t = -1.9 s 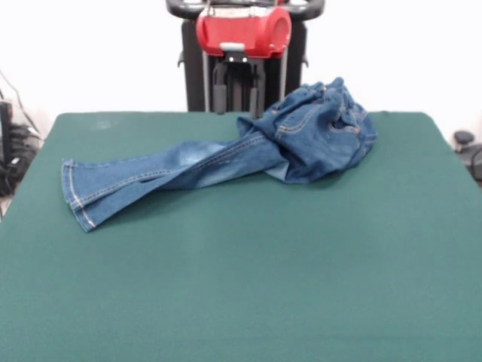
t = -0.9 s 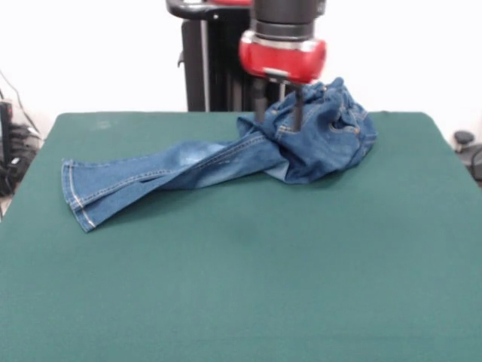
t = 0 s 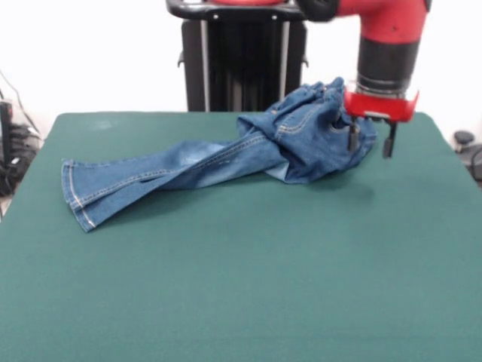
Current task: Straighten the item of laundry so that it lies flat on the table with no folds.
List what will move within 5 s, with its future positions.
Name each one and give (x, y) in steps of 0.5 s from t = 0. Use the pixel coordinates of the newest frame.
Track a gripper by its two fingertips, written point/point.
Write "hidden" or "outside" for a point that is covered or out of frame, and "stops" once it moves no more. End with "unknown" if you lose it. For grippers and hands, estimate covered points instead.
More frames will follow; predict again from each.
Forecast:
gripper: (382, 155)/(356, 150) (392, 174)/(368, 169) (391, 174)/(368, 167) (388, 176)/(365, 168) (384, 162)/(361, 154) (379, 142)/(355, 134) (382, 161)/(359, 154) (377, 171)/(355, 163) (366, 171)/(366, 171) stops

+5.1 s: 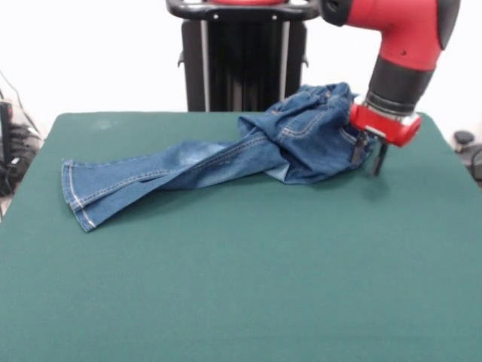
blue jeans: (242, 154) (242, 154) (242, 154) (242, 155) (242, 155) (242, 155) (243, 156) (245, 156) (258, 162) (281, 174) (303, 189)
gripper: (370, 173)/(360, 168) (375, 164)/(354, 152) (356, 173)/(336, 162) (353, 178)/(338, 170) (346, 175)/(346, 175) (348, 175)/(348, 175) (350, 175)/(350, 175) (353, 171)/(353, 170) (381, 161)/(381, 160) (410, 165)/(410, 165) (442, 171)/(441, 171)

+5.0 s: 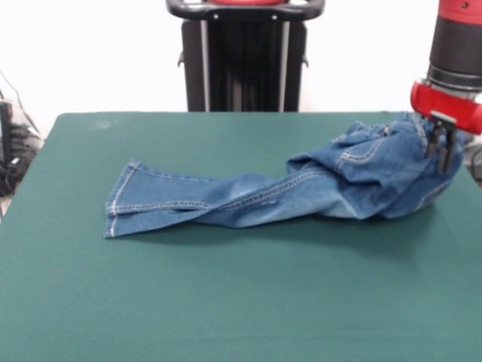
blue jeans: (303, 189) (316, 200) (321, 204) (321, 204) (321, 204) (321, 204) (321, 204) (317, 203) (293, 198) (286, 197) (286, 197)
gripper: (442, 171)/(441, 171) (470, 178)/(445, 167) (456, 178)/(427, 166) (359, 185)/(336, 173) (309, 185)/(288, 174) (263, 195)/(244, 184) (245, 200)/(227, 188) (220, 192)/(203, 180) (161, 183)/(146, 172) (156, 187)/(141, 177) (157, 186)/(141, 176)

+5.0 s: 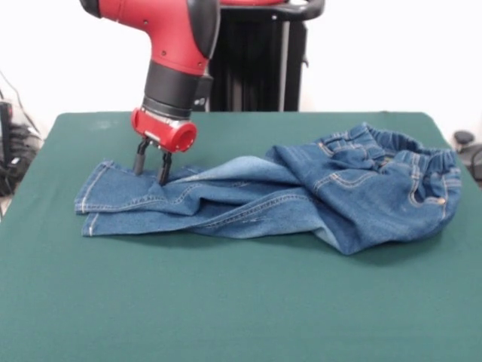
blue jeans: (286, 197) (286, 195) (280, 191) (277, 190) (277, 189) (265, 179) (253, 168) (251, 165) (252, 166) (251, 167) (253, 170)
gripper: (157, 186)/(141, 176) (166, 179)/(149, 166) (153, 163)/(139, 149) (154, 161)/(141, 147) (155, 160)/(141, 145) (160, 134)/(149, 119) (165, 100)/(156, 84) (167, 95)/(158, 80) (166, 99)/(156, 85) (165, 116)/(153, 104) (188, 137)/(175, 127)

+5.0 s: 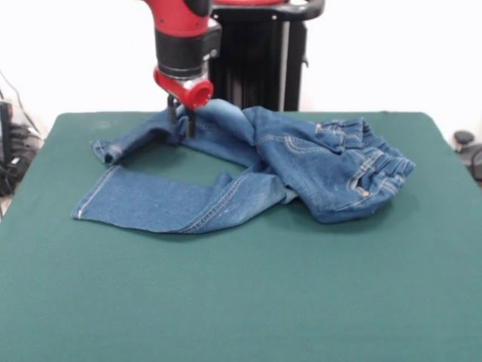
gripper: (188, 137)/(175, 127) (195, 149)/(180, 139) (192, 155)/(177, 145) (187, 151)/(171, 141) (178, 143)/(162, 133) (169, 141)/(153, 131) (172, 149)/(155, 141) (170, 149)/(154, 139) (154, 147)/(140, 134) (130, 134)/(117, 118) (122, 128)/(109, 112)

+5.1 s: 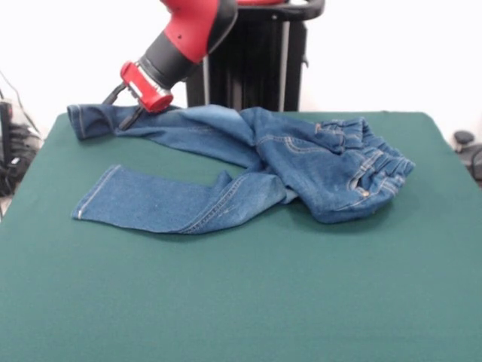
blue jeans: (246, 166) (245, 166) (237, 165) (233, 165) stops
gripper: (120, 128)/(108, 112) (117, 127)/(105, 112) (93, 119)/(80, 103) (74, 111)/(61, 93) (95, 109)/(79, 93) (109, 97)/(94, 83) (116, 123)/(100, 111) (122, 148)/(107, 138) (131, 155)/(116, 145) (168, 174)/(149, 165) (188, 191)/(170, 182)

